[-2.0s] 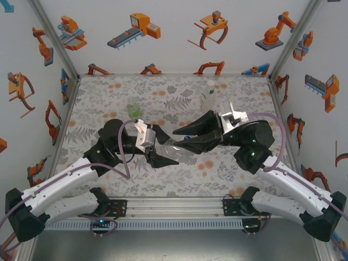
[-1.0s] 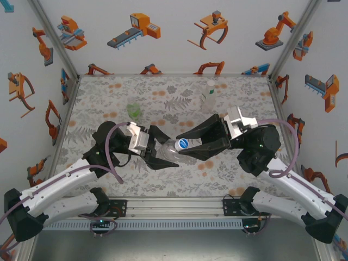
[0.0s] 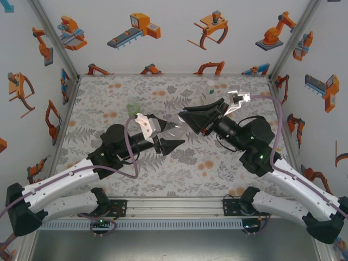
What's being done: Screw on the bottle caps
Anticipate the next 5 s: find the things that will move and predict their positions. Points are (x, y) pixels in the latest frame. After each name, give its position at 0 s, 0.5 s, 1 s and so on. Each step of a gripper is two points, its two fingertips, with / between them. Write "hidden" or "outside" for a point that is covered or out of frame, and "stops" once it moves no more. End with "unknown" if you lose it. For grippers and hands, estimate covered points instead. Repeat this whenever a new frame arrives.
clear plastic bottle: (176, 128) (184, 123) (185, 129) (182, 150) (181, 160) (181, 163) (181, 162) (180, 139) (191, 124) (194, 126) (185, 144)
blue and white cap: (184, 113) hidden (196, 122) (196, 144) (194, 158) (194, 162) (194, 161) (191, 131) hidden hidden (196, 135)
robot's left gripper: (178, 123)/(183, 137) (184, 115)/(195, 125) (183, 117)/(191, 129) (189, 150)/(187, 167) (189, 160)/(182, 177) (190, 160)/(184, 177) (190, 158)/(184, 175) (188, 130)/(192, 146) (186, 117)/(195, 127) (189, 119)/(197, 130) (191, 138)/(193, 154)
robot's right gripper: (189, 103)/(192, 99) (201, 93)/(206, 95) (199, 106)/(208, 101) (204, 153)/(202, 131) (206, 168)/(202, 154) (203, 168)/(198, 152) (202, 164)/(198, 152) (195, 129)/(197, 119) (204, 102)/(208, 103) (207, 104)/(214, 106) (211, 135)/(215, 118)

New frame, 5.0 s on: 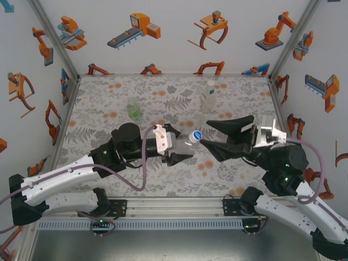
clear plastic bottle: (185, 144) (182, 162) (183, 167) (184, 168) (184, 168) (184, 161) (184, 147) (186, 136) (188, 126) (185, 107) (185, 101)
blue and white cap: (196, 135) (192, 161) (195, 165) (196, 166) (196, 166) (196, 157) (195, 144) hidden hidden hidden hidden
robot's left gripper: (191, 137)/(193, 153) (192, 162)/(187, 179) (196, 165)/(189, 181) (196, 165)/(189, 182) (196, 165)/(189, 181) (196, 160)/(191, 177) (188, 134)/(193, 149) (178, 119)/(190, 140) (163, 116)/(178, 134) (150, 123)/(167, 136) (139, 126)/(157, 138)
robot's right gripper: (211, 134)/(216, 118) (205, 166)/(201, 149) (204, 170)/(199, 157) (204, 172)/(198, 158) (203, 172)/(198, 158) (202, 165)/(199, 153) (196, 129)/(199, 121) (193, 118)/(197, 113) (187, 104)/(192, 100) (180, 87)/(185, 84) (181, 81)/(185, 78)

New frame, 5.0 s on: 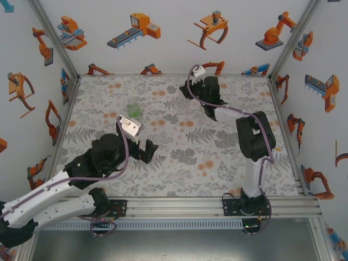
bottle with green label: (134, 109) (134, 109) (134, 109) (134, 109) (134, 109) (134, 109) (134, 109) (136, 109) (148, 110) (160, 111) (172, 117)
robot's left gripper: (139, 126)/(158, 138) (138, 126)/(157, 138) (136, 126)/(155, 137) (121, 112)/(142, 120) (107, 111)/(128, 118) (104, 114)/(124, 118) (105, 114)/(123, 118) (106, 114)/(124, 118) (107, 113)/(125, 119) (118, 112)/(132, 120) (141, 115)/(151, 131)
robot's right gripper: (181, 81)/(185, 78) (180, 81)/(186, 78) (178, 80)/(186, 75) (171, 78)/(179, 72) (143, 104)/(153, 94) (129, 104)/(141, 92) (124, 102)/(134, 92) (125, 102)/(131, 96) (133, 105)/(139, 99) (152, 103)/(158, 96) (166, 110)/(170, 100)

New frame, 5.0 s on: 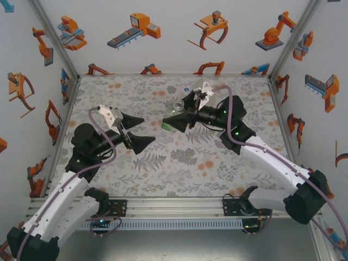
bottle with green label: (172, 117) (175, 130) (173, 131) (175, 130) (172, 128) (164, 122) (152, 118) (146, 120) (145, 122) stops
robot's left gripper: (141, 115)/(151, 132) (166, 125)/(168, 146) (179, 126)/(179, 144) (180, 127)/(180, 142) (179, 128)/(180, 141) (163, 115)/(167, 126) (149, 114)/(154, 123) (146, 121)/(151, 131) stops
robot's right gripper: (167, 111)/(170, 100) (170, 126)/(169, 114) (167, 128)/(167, 116) (169, 126)/(170, 114) (169, 126)/(170, 114) (180, 121)/(188, 105) (189, 124)/(201, 117) (203, 137)/(213, 136) (202, 145)/(212, 144) (201, 149)/(210, 149) (202, 149)/(209, 149)

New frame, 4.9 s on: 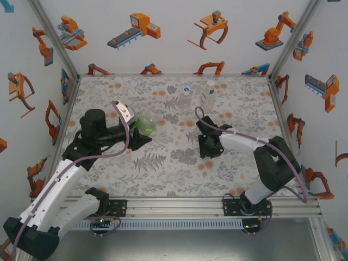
bottle with green label: (146, 123) (146, 123) (150, 127) (157, 138) (161, 149) (164, 158) (163, 162) (163, 162) (163, 162) (162, 165) (162, 165)
white cap: (207, 157) (207, 157) (207, 157) hidden hidden (186, 156) (181, 159) (179, 160) (178, 160) stops
robot's left gripper: (146, 122)/(152, 132) (147, 122)/(152, 132) (150, 125)/(155, 135) (159, 139)/(162, 150) (162, 148)/(163, 160) (164, 157)/(163, 169) (165, 160)/(163, 172) (164, 160)/(162, 173) (164, 161)/(162, 173) (163, 164)/(161, 176) (164, 165)/(161, 176)
robot's right gripper: (202, 149)/(209, 149) (203, 149)/(209, 149) (199, 144)/(205, 143) (188, 132)/(193, 129) (189, 145)/(191, 138) (186, 157)/(185, 149) (181, 162)/(178, 153) (178, 162)/(177, 153) (177, 164)/(175, 155) (176, 168)/(174, 159) (177, 171)/(174, 162)

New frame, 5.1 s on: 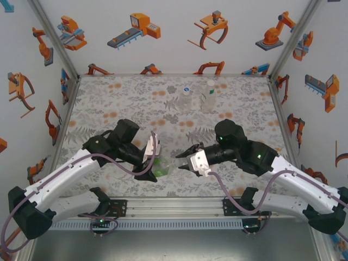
bottle with green label: (162, 165) (162, 166) (158, 162) (154, 157) (154, 152) (155, 149) (162, 155) (163, 157) stops
white cap: (178, 162) (177, 162) (172, 157) (168, 152) hidden hidden (176, 150) (176, 151) (176, 153) stops
robot's left gripper: (164, 164)/(162, 176) (164, 165)/(161, 176) (159, 160)/(158, 172) (156, 153)/(157, 165) (153, 147)/(156, 158) (157, 144)/(160, 156) (165, 152)/(165, 163) (166, 159)/(164, 170) stops
robot's right gripper: (177, 170)/(174, 161) (177, 170)/(174, 161) (169, 161)/(168, 152) (165, 142)/(168, 138) (167, 131)/(172, 132) (167, 130)/(176, 130) (176, 138)/(183, 128) (173, 144)/(179, 138) stops

